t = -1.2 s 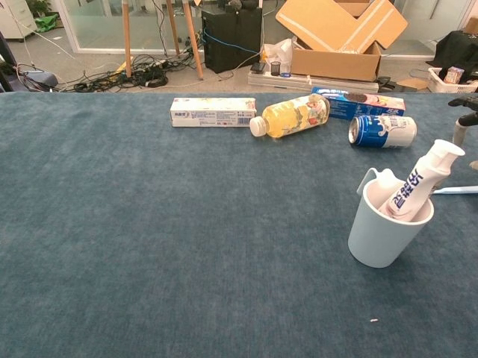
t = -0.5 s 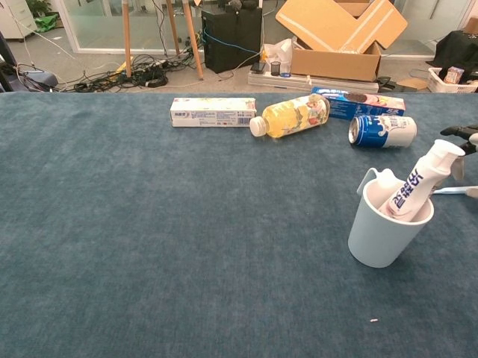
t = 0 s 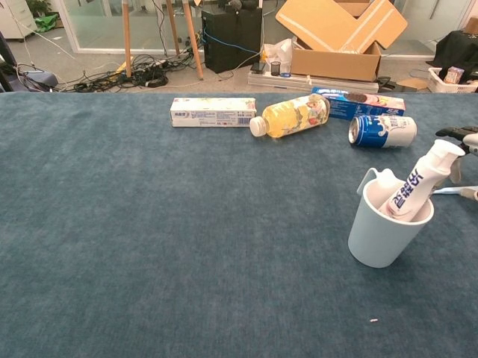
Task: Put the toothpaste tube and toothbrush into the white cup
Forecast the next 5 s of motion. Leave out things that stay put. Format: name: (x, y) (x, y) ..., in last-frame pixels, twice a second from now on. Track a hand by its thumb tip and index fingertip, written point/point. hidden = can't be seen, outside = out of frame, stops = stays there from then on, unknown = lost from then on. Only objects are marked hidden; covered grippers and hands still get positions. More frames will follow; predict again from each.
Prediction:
light blue toothbrush: (456, 190) (456, 190) (456, 190) (456, 190) (456, 189) (455, 183) (455, 158) (449, 114) (433, 64) (398, 50) (394, 71)
robot hand: (461, 192)/(456, 182) (456, 193)/(453, 183) (452, 195)/(449, 185) (446, 195)/(442, 186) (444, 194)/(440, 186) (446, 186)/(441, 178) (447, 160)/(443, 151) (442, 120)/(441, 106) (433, 75)/(431, 55) (402, 59)/(390, 48) (396, 81)/(382, 74)

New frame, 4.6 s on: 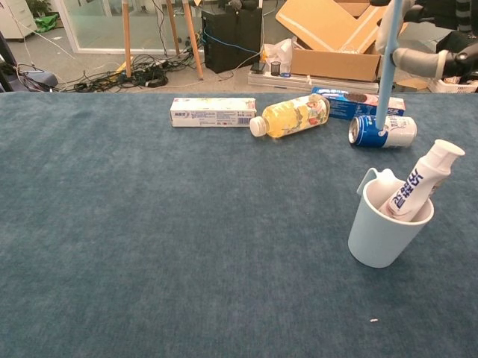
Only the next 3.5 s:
light blue toothbrush: (391, 49) (394, 76) (398, 120) (393, 170) (399, 211) (420, 216) stops
robot hand: (394, 57)/(381, 49) (397, 87)/(382, 81) (402, 126)/(387, 121) (404, 147)/(382, 137) (419, 140)/(382, 118) (435, 126)/(393, 98) outside outside

